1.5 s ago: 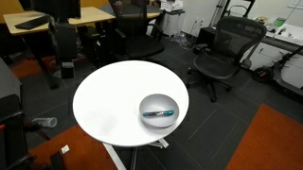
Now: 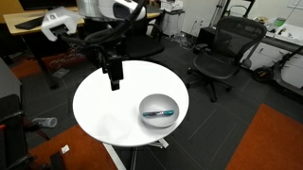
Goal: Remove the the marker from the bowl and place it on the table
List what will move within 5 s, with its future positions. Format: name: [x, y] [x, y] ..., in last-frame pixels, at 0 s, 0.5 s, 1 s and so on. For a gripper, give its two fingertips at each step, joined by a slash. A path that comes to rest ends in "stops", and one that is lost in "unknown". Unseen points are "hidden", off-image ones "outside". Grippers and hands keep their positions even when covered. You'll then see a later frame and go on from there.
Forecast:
teal marker: [158, 113] [158, 113] [158, 113] [158, 113] [158, 113] [158, 113] [158, 114] [159, 113] [162, 106] [159, 90] [144, 77]
gripper: [115, 88]/[106, 73] [143, 97]/[134, 81] [156, 107]/[148, 91] [163, 111]/[155, 95] [168, 117]/[159, 102] [165, 121]/[158, 105] [163, 119]/[159, 110] [162, 117]/[160, 114] [166, 109]/[164, 106] [165, 92]/[163, 89] [148, 78]/[146, 76]

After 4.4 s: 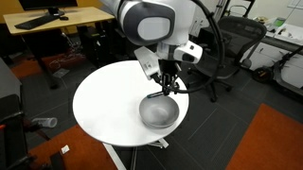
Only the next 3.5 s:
teal marker: [162, 93] [147, 78] [134, 79] [127, 87] [127, 94] [126, 94] [119, 86] [112, 80]
gripper: [167, 95]/[165, 92] [152, 80]/[150, 77] [138, 80]/[136, 77] [131, 89]/[129, 86] [131, 95]/[129, 93] [134, 98]/[128, 90] [139, 88]/[129, 78] [140, 72]/[129, 62]

